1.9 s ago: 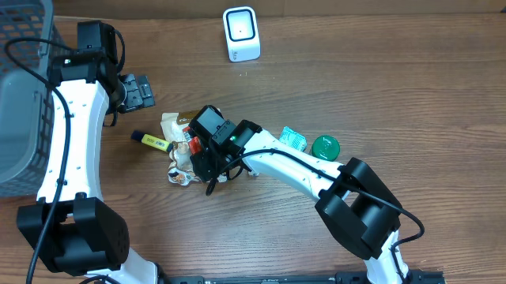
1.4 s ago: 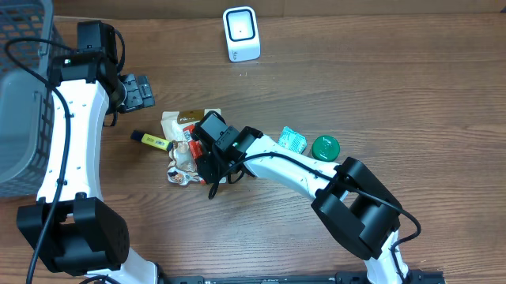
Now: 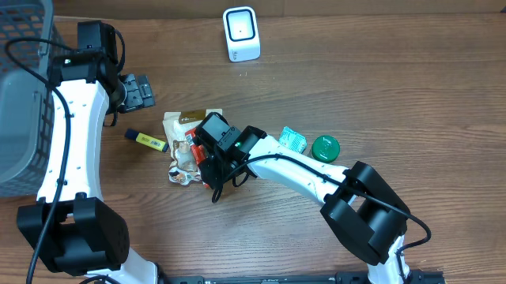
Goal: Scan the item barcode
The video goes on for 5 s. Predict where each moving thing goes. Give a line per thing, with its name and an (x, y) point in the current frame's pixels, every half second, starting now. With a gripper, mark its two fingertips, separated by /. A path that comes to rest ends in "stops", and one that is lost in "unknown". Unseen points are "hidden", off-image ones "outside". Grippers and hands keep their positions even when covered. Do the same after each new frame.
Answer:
red stick sachet: (198, 159) (198, 158) (198, 158) (198, 158) (213, 143) (228, 129) (244, 91) hidden hidden (262, 19) (258, 26)
robot's right gripper: (205, 181)/(217, 174) (205, 184)/(217, 177) (204, 182)/(214, 176) (206, 183)/(214, 178) (210, 181)/(211, 181) (213, 175)/(213, 175) (248, 123)/(248, 123) (277, 31)/(277, 31) (271, 38)/(271, 38) (277, 27)/(277, 27) (280, 41)/(280, 40)

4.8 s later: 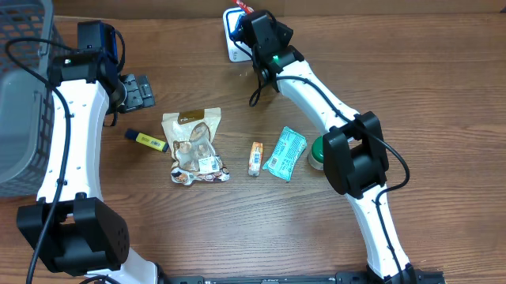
red stick sachet: (259, 19) (257, 35) (264, 34) hidden hidden hidden (363, 121) stops
robot's right gripper: (278, 33)/(278, 33) (280, 50)/(280, 49) (288, 50)/(288, 49) (307, 48)/(307, 48) (381, 114)/(381, 114) (372, 139)/(372, 139) (367, 137)/(377, 139) (345, 127)/(371, 135) (334, 85)/(368, 95) (283, 134)/(283, 134) (262, 164)/(262, 164)

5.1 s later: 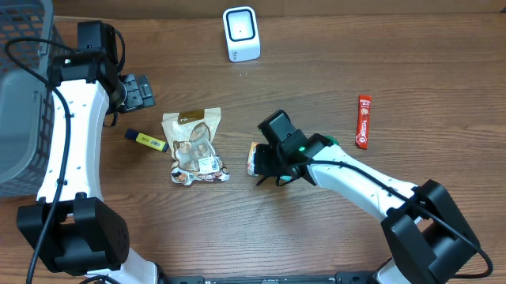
small orange pack: (255, 159) (251, 158) (255, 159) (255, 159) (255, 159) (250, 158) (245, 158) (240, 158) stops
robot's right gripper: (260, 166)/(260, 166) (255, 159)/(255, 159) (258, 151)/(261, 151) (276, 162)/(278, 163) (268, 165)/(270, 165) (257, 167)/(260, 167) (254, 158)/(261, 159) (248, 158)/(258, 159) (244, 156)/(255, 156) (241, 157)/(252, 157) (241, 160)/(247, 160)

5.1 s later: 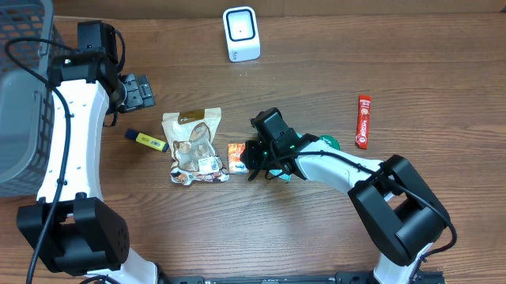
small orange pack: (238, 158) (244, 156) (248, 155) hidden hidden (242, 18) (243, 18) hidden (357, 94) (352, 113) (349, 128)
robot's right gripper: (242, 160)/(247, 160) (244, 158)/(244, 158) (255, 123)/(255, 123) (271, 15)/(271, 15) (254, 9)/(254, 9) (246, 18)/(246, 18) (246, 19)/(246, 19) (299, 4)/(299, 4) (368, 83)/(368, 83) (349, 118)/(358, 120) (349, 125)/(358, 127)

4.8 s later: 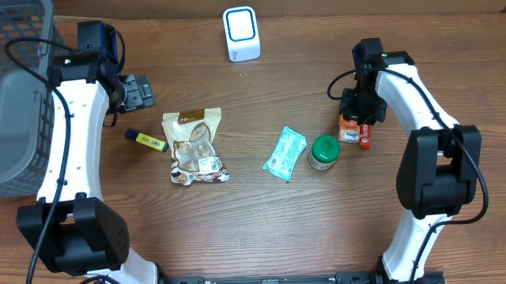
teal packet: (285, 153) (285, 153) (285, 153) (285, 153) (278, 154) (267, 157) (257, 159) (256, 159) (255, 160) (250, 155) (249, 154)
robot's right gripper: (349, 120)/(358, 122) (346, 129)/(356, 131) (326, 103)/(344, 107) (242, 118)/(278, 120) (270, 135)/(296, 141) (267, 150)/(290, 159) (247, 147)/(274, 157) (254, 166)/(272, 171) (252, 170)/(269, 176) (240, 163)/(257, 169) (268, 133)/(285, 138)

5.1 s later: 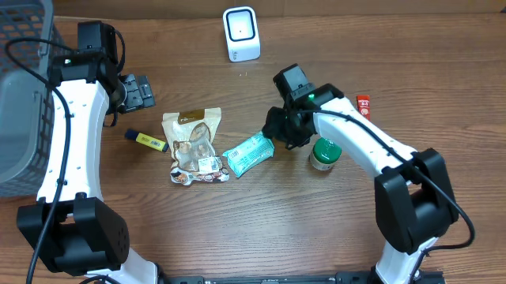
teal packet: (249, 154) (249, 154) (249, 154) (250, 154) (251, 154) (251, 154) (252, 154) (254, 152) (258, 144) (260, 123) (270, 80)
robot's right gripper: (265, 135)/(282, 139) (259, 149)/(275, 152) (259, 153)/(275, 155) (262, 153)/(273, 155) (262, 154)/(276, 156) (263, 151)/(277, 153) (267, 154)/(274, 155) (271, 157)/(271, 157) (276, 138)/(276, 138) (277, 131)/(277, 131) (298, 56)/(298, 56)

